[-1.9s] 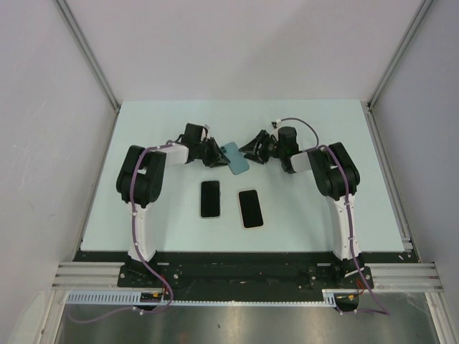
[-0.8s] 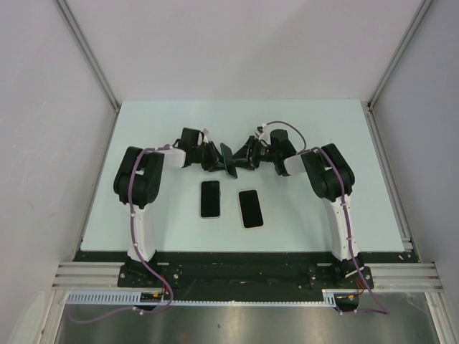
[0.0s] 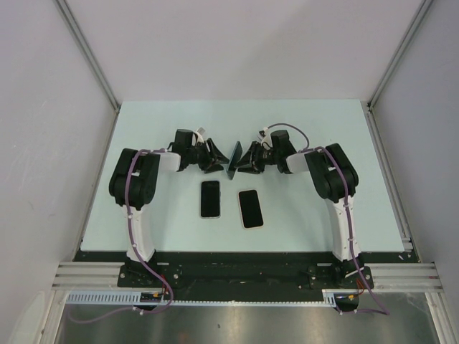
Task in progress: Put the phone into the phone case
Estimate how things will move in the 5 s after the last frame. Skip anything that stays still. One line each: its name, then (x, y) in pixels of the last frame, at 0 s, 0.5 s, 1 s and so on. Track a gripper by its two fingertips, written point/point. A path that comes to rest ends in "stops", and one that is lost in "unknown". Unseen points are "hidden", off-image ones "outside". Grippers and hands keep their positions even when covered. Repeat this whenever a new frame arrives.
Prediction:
teal phone: (235, 161) (237, 161) (229, 161) (229, 161) (229, 161) (230, 160) (227, 156) (223, 159) (225, 159) stops
robot's left gripper: (224, 168)/(230, 162) (226, 167)/(233, 160) (225, 165)/(233, 159) (220, 165)/(227, 160) (214, 161)/(215, 161) (222, 162)/(222, 161) (221, 162)/(221, 162) (224, 166)/(224, 166) (219, 167)/(223, 164) (216, 166)/(222, 160) (219, 162)/(226, 156)
robot's right gripper: (235, 167)/(238, 170) (236, 167)/(240, 170) (238, 162)/(241, 165) (234, 159)/(237, 163) (233, 158)/(242, 163) (230, 155)/(239, 160) (230, 144)/(234, 150) (220, 157)/(223, 162) (226, 163)/(230, 168) stops

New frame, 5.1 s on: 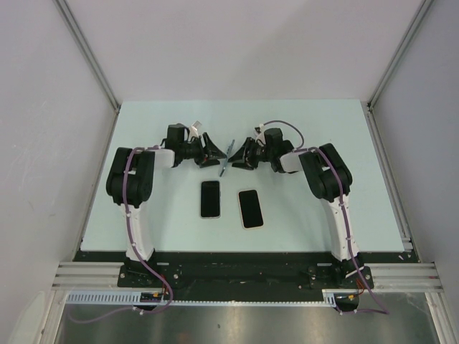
teal phone: (227, 158) (221, 157) (215, 159) (212, 161) (209, 161) (206, 161) (202, 162) (201, 162) (204, 161) (209, 159) (210, 169)
robot's left gripper: (220, 162)/(226, 156) (218, 164)/(226, 157) (209, 166)/(218, 157) (207, 166)/(217, 156) (204, 167)/(214, 156) (201, 167)/(210, 158) (198, 165)/(206, 158) (199, 164)/(200, 163) (200, 162)/(200, 161) (204, 152)/(204, 151) (206, 173)/(207, 173)
robot's right gripper: (229, 161)/(233, 165) (224, 158)/(228, 161) (218, 161)/(223, 164) (216, 162)/(221, 165) (212, 163)/(216, 166) (209, 163)/(214, 165) (207, 164)/(211, 167) (208, 165)/(213, 167) (235, 146)/(254, 145) (274, 153)/(294, 146) (286, 164)/(306, 158)

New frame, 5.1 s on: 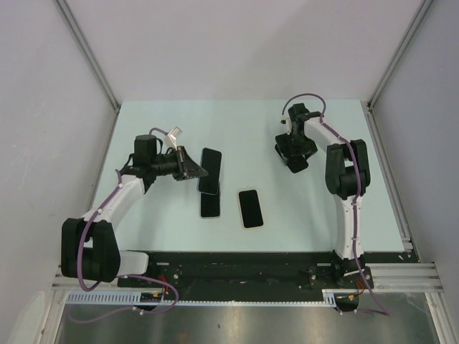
teal phone: (209, 171) (209, 171) (209, 170) (209, 170) (209, 170) (209, 169) (213, 166) (216, 164) (219, 164) (228, 161) (267, 159)
black phone case: (292, 156) (281, 161) (261, 168) (274, 172) (276, 174) (267, 173) (269, 177) stops
robot's left gripper: (206, 173)/(207, 173) (206, 172)/(206, 172) (206, 172)/(206, 171) (205, 171)/(206, 171) (205, 172)/(206, 172) (206, 172)/(206, 171) (210, 169)/(210, 169) (213, 166)/(213, 165) (215, 168)/(215, 167) (214, 172)/(216, 165) (228, 159)/(235, 154)
robot's right gripper: (287, 164)/(306, 159) (276, 164)/(289, 169) (262, 167)/(261, 182) (276, 160)/(270, 180) (281, 159)/(273, 179) (256, 171)/(253, 191) (242, 167)/(243, 173) (230, 166)/(231, 169) (225, 166)/(225, 167) (233, 159)/(233, 159) (275, 160)/(275, 160)

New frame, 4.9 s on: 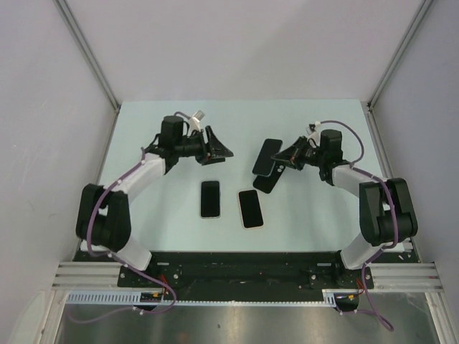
teal phone: (267, 158) (270, 173) (270, 173) (273, 172) (274, 169) (275, 167) (276, 166) (280, 166) (285, 167) stops
black phone case: (269, 177) (269, 177) (270, 176) (273, 174) (274, 170) (275, 168) (276, 168) (280, 167) (285, 167) stops
robot's left gripper: (225, 159)/(233, 154) (246, 169)/(250, 167) (254, 179)/(257, 177) (262, 179)/(263, 179) (264, 179)/(270, 176) (266, 172)/(272, 168) (266, 170)/(272, 166) (263, 167)/(269, 163) (264, 163)/(269, 159) (270, 163)/(272, 162) (277, 163)/(278, 161)
robot's right gripper: (272, 158)/(272, 158) (279, 172)/(279, 172) (280, 174)/(280, 174) (279, 172)/(279, 172) (280, 168)/(281, 168) (281, 166)/(282, 166) (278, 164)/(282, 166) (281, 162)/(289, 166) (288, 162)/(297, 166) (301, 160)/(304, 160) (306, 162)/(306, 162)

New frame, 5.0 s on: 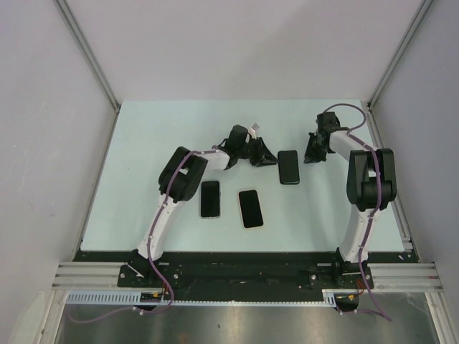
teal phone: (288, 167) (286, 167) (283, 169) (280, 169) (279, 169) (277, 169) (278, 170) (278, 170) (268, 168) (263, 168) (262, 164)
black phone case: (288, 168) (286, 168) (283, 169) (280, 170) (279, 169) (277, 169) (278, 171) (278, 170) (268, 168) (263, 168) (262, 165)
robot's left gripper: (277, 163)/(278, 161) (276, 163)/(278, 162) (270, 166)/(274, 164) (267, 169)/(267, 169) (267, 170)/(267, 170) (266, 170)/(266, 170) (267, 170)/(267, 170) (265, 170)/(267, 169) (253, 168)/(259, 163) (257, 169)/(259, 167) (257, 165)/(258, 164)
robot's right gripper: (305, 162)/(305, 162) (296, 162)/(297, 162) (299, 165)/(306, 167) (289, 164)/(300, 169) (277, 163)/(287, 168) (279, 160)/(285, 167) (278, 164)/(282, 171) (284, 168)/(285, 170) (277, 164)/(278, 167) (266, 165)/(268, 167) (265, 158)/(266, 162)

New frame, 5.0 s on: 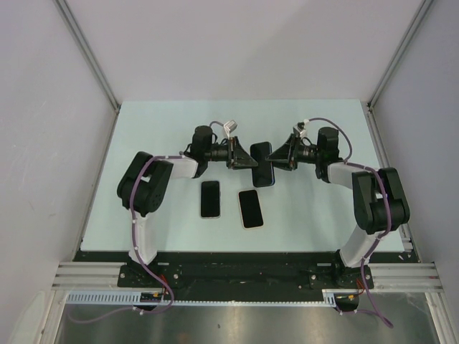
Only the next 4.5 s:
teal phone: (263, 164) (260, 162) (260, 164) (260, 166) (260, 169) (260, 168) (258, 168) (255, 159) stops
black phone case: (263, 165) (260, 163) (260, 164) (260, 166) (260, 169) (260, 169) (258, 168) (255, 159) stops
robot's right gripper: (265, 158)/(266, 162) (264, 156)/(264, 159) (265, 156)/(264, 162) (264, 161)/(264, 162) (264, 158)/(265, 163) (265, 155)/(265, 155) (264, 156)/(267, 161) (262, 172)/(266, 177) (261, 174)/(261, 174) (257, 169)/(258, 173)

